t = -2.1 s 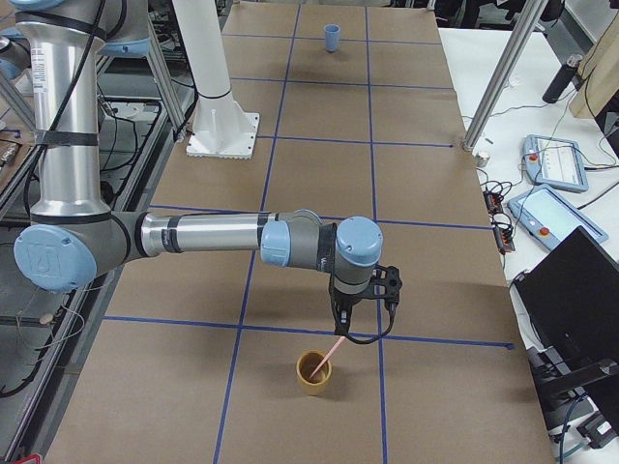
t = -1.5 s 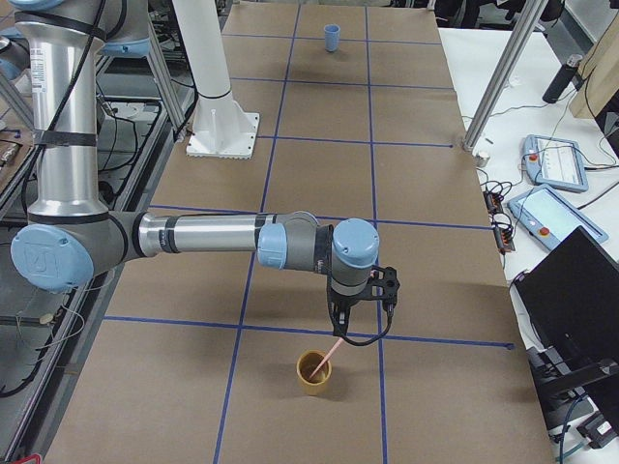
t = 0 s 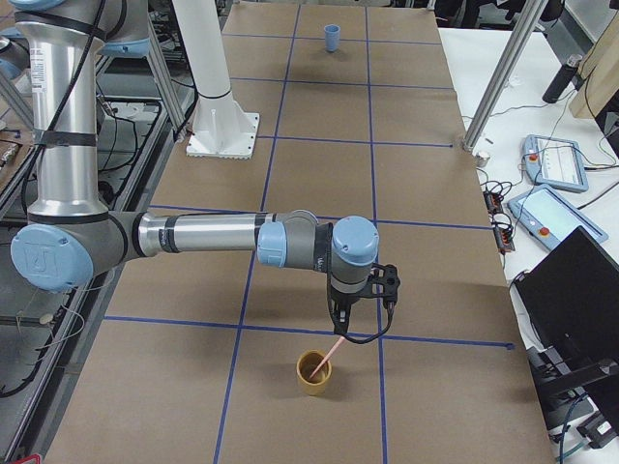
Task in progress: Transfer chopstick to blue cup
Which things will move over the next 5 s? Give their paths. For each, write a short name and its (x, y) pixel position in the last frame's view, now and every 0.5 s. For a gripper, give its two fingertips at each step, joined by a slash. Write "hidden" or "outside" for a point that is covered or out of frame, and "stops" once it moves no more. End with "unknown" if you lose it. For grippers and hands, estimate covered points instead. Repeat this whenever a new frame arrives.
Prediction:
blue cup: (332, 38) (332, 38) (332, 38) (332, 38) (332, 38) (332, 38) (334, 38) (339, 45) (350, 65) (362, 85) (369, 103)
robot's left gripper: outside outside/(346, 6) (335, 5)/(333, 12) (335, 11)/(333, 18) (338, 17)/(336, 25) (336, 22)/(333, 29) (333, 28)/(332, 31) (339, 31)/(339, 31) (370, 33)/(370, 34) (370, 67)/(370, 68) (366, 98)/(367, 99)
robot's right gripper: (342, 293)/(340, 328) (342, 291)/(340, 326) (342, 291)/(340, 326) (344, 290)/(341, 325) (344, 290)/(342, 324) (344, 290)/(342, 324) (344, 289)/(342, 324) (345, 288)/(343, 322) (347, 278)/(347, 313) stops

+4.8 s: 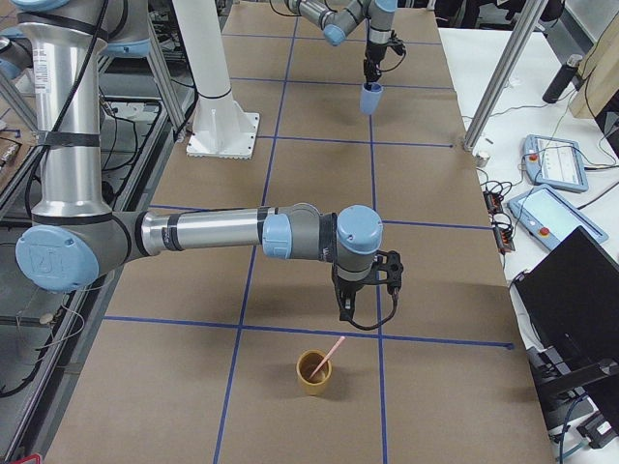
blue cup: (370, 99) (365, 113) (361, 127) stops
robot's left gripper: (367, 91)/(367, 92) (364, 111)/(364, 112) (358, 118)/(358, 119) (355, 113)/(359, 120) (366, 92)/(373, 101) (366, 85)/(374, 94) stops
robot's right gripper: (346, 279)/(345, 314) (345, 275)/(344, 309) (346, 274)/(345, 308) (346, 274)/(345, 309) (341, 288)/(343, 322) (324, 315)/(329, 352) (323, 328)/(335, 364) (330, 336)/(344, 372) (329, 334)/(342, 366) (333, 337)/(343, 360) (338, 342)/(342, 351)

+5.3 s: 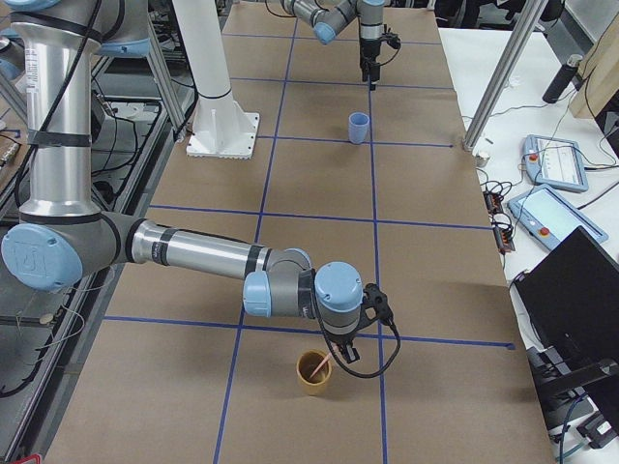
pink chopstick: (326, 360) (325, 357) (328, 357) (330, 357) (333, 357) (346, 331) (375, 279) (399, 214) (398, 147) (380, 109) (372, 96)
robot's left gripper: (365, 84)/(372, 92) (364, 83)/(371, 92) (364, 82)/(371, 91) (363, 82)/(370, 90) (362, 82)/(369, 90) (362, 82)/(369, 90) (366, 78)/(373, 86) (384, 54)/(388, 63) (389, 32)/(390, 41) (386, 21)/(386, 30) (383, 21)/(383, 29)
robot's right gripper: (340, 342)/(343, 349) (342, 342)/(344, 345) (344, 339)/(345, 342) (343, 347)/(344, 351) (351, 341)/(353, 344) (365, 307)/(366, 311) (406, 259)/(408, 263) (428, 196)/(429, 199) (421, 123)/(421, 125) (394, 83)/(394, 85) (388, 75)/(389, 77)

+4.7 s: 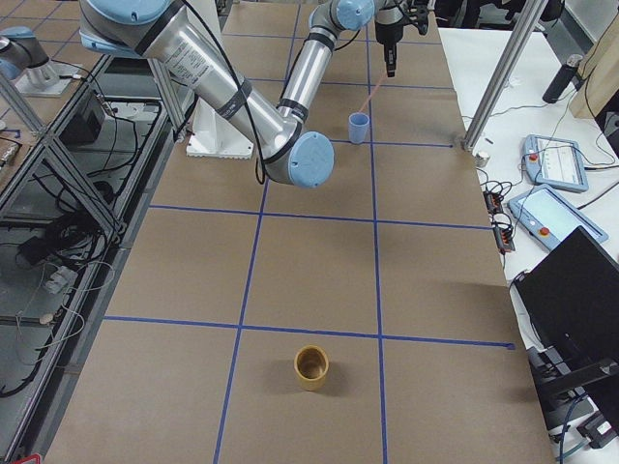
pink chopstick: (372, 94) (371, 97) (370, 101) (368, 104) (366, 109) (364, 113) (368, 115) hidden hidden (370, 115) (370, 115)
robot's left gripper: (384, 21)/(384, 29) (383, 20)/(383, 29) (384, 20)/(383, 29) (384, 20)/(383, 29) (383, 21)/(382, 29) (382, 21)/(382, 29) (382, 21)/(382, 29) (382, 20)/(382, 29) (380, 19)/(380, 28) (377, 13)/(378, 22) (365, 1)/(363, 9)
robot's right gripper: (390, 76)/(391, 78) (385, 77)/(385, 79) (388, 83)/(389, 85) (382, 87)/(382, 89) (377, 93)/(378, 94) (376, 101)/(376, 102) (376, 93)/(380, 105) (390, 79)/(394, 98) (405, 128)/(411, 151) (391, 230)/(402, 260) (366, 285)/(376, 319)

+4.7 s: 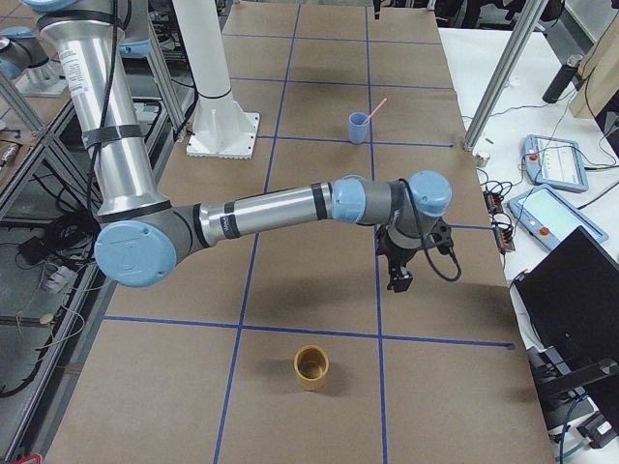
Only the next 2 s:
robot's left gripper: (373, 8)/(373, 17) outside/(359, 7) outside/(356, 8) outside outside
robot's right gripper: (375, 264)/(386, 296) (365, 298)/(375, 332) (366, 304)/(369, 338) (368, 299)/(369, 333) (369, 296)/(369, 331)

